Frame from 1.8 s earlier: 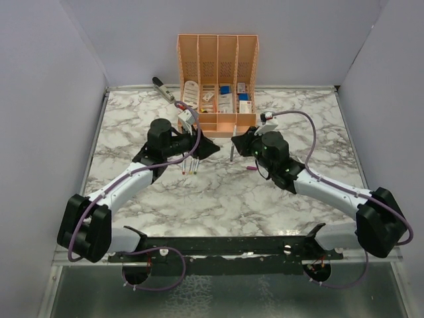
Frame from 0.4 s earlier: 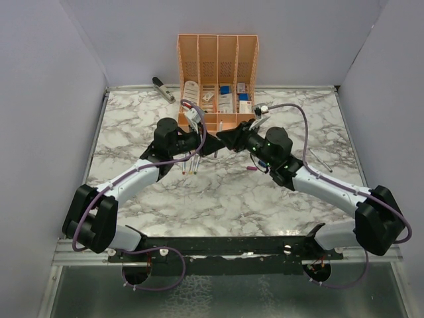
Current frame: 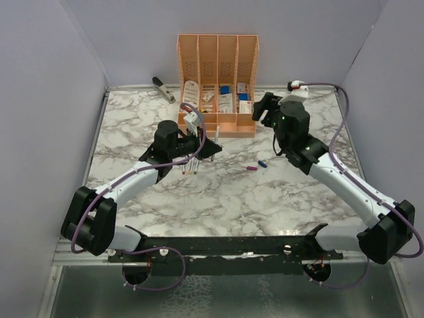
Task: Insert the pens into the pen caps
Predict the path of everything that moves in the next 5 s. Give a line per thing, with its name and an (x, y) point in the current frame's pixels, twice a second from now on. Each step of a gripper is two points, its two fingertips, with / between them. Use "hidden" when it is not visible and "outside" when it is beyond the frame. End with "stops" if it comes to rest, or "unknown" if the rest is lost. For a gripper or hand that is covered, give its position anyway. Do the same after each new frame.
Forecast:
white pen with magenta tip: (215, 143) (213, 146) (211, 149) (211, 150) (210, 149) stops
robot's left gripper: (221, 147)/(221, 148) (217, 150)/(218, 151) (216, 153)/(217, 154) (216, 154)/(216, 154) (214, 153)/(214, 154) stops
robot's right gripper: (256, 104)/(274, 107) (270, 141)/(279, 142) (254, 158)/(262, 157) (249, 166)/(257, 162) (246, 166)/(254, 162) (244, 169)/(251, 164) (246, 171)/(252, 167) (245, 170)/(252, 166) (238, 166)/(246, 163) (239, 165)/(244, 163) (243, 164)/(244, 164)

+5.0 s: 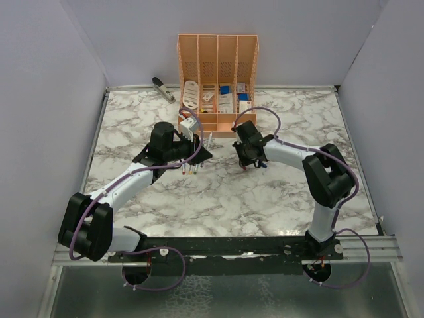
white pen with magenta tip: (207, 150) (208, 146) (212, 144) (225, 148) (226, 146) (225, 144) (225, 143) (225, 143) (225, 143) stops
magenta pen cap: (244, 166) hidden hidden (236, 115) (232, 116) (232, 118) (231, 119) (230, 119) (230, 121) (229, 123) (227, 125)
robot's left gripper: (211, 154)/(212, 154) (211, 153)/(212, 154) (215, 146)/(215, 147) (230, 153)/(230, 153) stops
robot's right gripper: (243, 164)/(244, 164) (246, 163)/(247, 162) (240, 124)/(241, 123) (238, 109)/(239, 109) (234, 110)/(235, 109) (233, 113)/(234, 112) (233, 114)/(233, 113) (231, 114)/(232, 114) (231, 115)/(231, 114) (229, 118)/(230, 118) (227, 121)/(227, 120)

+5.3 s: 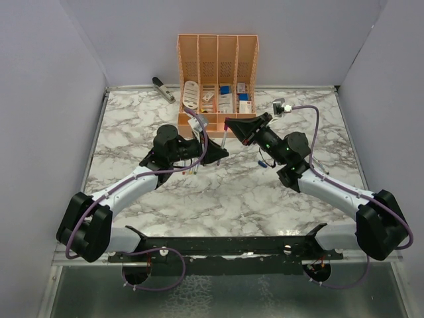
white pen with magenta tip: (222, 147) (221, 147) (220, 145) (218, 143) (214, 138) (211, 136) (211, 158) stops
magenta pen cap: (226, 126) (225, 126) (223, 127) (220, 128) (216, 123) (212, 121) hidden (211, 146) stops
robot's left gripper: (227, 150)/(228, 151) (227, 150)/(227, 151) (226, 148)/(227, 149) (225, 147)/(225, 148) (220, 138)/(221, 138) (216, 137)/(217, 138) (208, 142)/(213, 146) (198, 143)/(205, 147) (192, 145)/(199, 149) stops
robot's right gripper: (226, 121)/(226, 121) (226, 121)/(226, 121) (224, 123)/(225, 123) (221, 126)/(222, 125) (215, 119)/(216, 119) (211, 119)/(212, 118) (206, 137)/(207, 137) (211, 141)/(212, 141) (210, 152)/(211, 152) (210, 150)/(211, 150) (209, 144)/(216, 145)

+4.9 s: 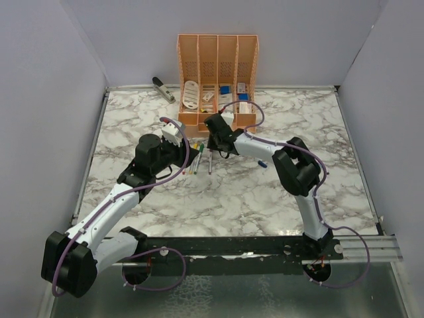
white pen with blue tip: (319, 162) (319, 162) hidden (319, 162) (319, 162) (319, 162) (313, 161) (295, 155) (257, 143) (228, 137) (216, 138)
robot's left gripper: (191, 147)/(199, 151) (192, 146)/(199, 150) (194, 145)/(202, 149) (195, 146)/(202, 150) (195, 147)/(202, 151) (196, 147)/(202, 151) (196, 147)/(203, 150) (198, 147)/(204, 151) (213, 147)/(218, 152) (219, 149)/(226, 155) (221, 148)/(226, 153)
robot's right gripper: (210, 144)/(214, 145) (213, 141)/(221, 141) (281, 127)/(290, 130) (307, 153)/(316, 156) (313, 160)/(323, 161) (314, 158)/(324, 159) (312, 157)/(314, 157) (295, 155)/(296, 156) (255, 135)/(256, 135) (225, 133)/(226, 133) (214, 134)/(215, 134)

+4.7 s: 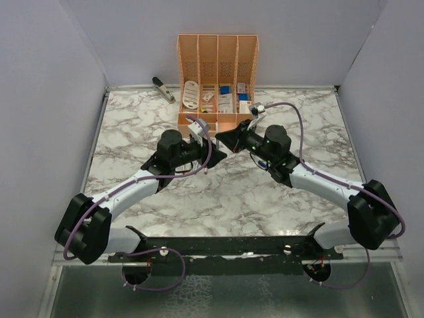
white pen with blue tip: (217, 138) (215, 137) (213, 137) (212, 137) (211, 137) (208, 138) (206, 140) stops
robot's left gripper: (220, 147)/(227, 154) (221, 149)/(224, 152) (215, 146)/(217, 147) (213, 143)/(216, 145) (215, 143)/(216, 144) (212, 145)/(212, 145) (210, 148)/(210, 148) stops
robot's right gripper: (218, 134)/(218, 133) (213, 134)/(214, 134) (213, 134)/(213, 134) (211, 134)/(212, 134) (211, 134)/(212, 134) (227, 123)/(237, 119) (262, 150)/(272, 148) (259, 161)/(269, 158) (260, 165)/(268, 161) (259, 165)/(265, 162) (259, 164)/(264, 162)

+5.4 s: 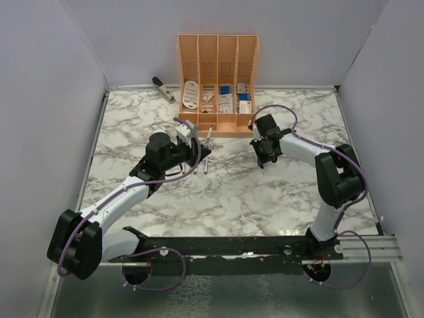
white pen with blue tip: (207, 142) (210, 145) (223, 147) (224, 143) (225, 141) (225, 141) (224, 141) (224, 141) (224, 141) (222, 140) (220, 141)
blue pen cap: (262, 164) (247, 131) (232, 120) (235, 113) (229, 117) (230, 117) (230, 117) (230, 117) (230, 117) (228, 119) (225, 123)
robot's left gripper: (210, 149)/(211, 150) (212, 152)/(213, 153) (226, 154)/(227, 155) (228, 151)/(229, 152) (229, 151)/(229, 151) (229, 150)/(229, 151) (228, 150)/(229, 151) (228, 150)/(228, 150) (227, 149)/(228, 149) (227, 149)/(228, 150) (224, 146)/(225, 147)
robot's right gripper: (260, 162)/(261, 162) (247, 125)/(248, 125) (233, 115)/(234, 114) (234, 112)/(235, 111) (230, 115)/(230, 114) (231, 115)/(231, 115) (232, 114)/(233, 114) (230, 116)/(231, 115) (231, 115)/(232, 115) (228, 118)/(228, 117) (225, 121)/(226, 121)

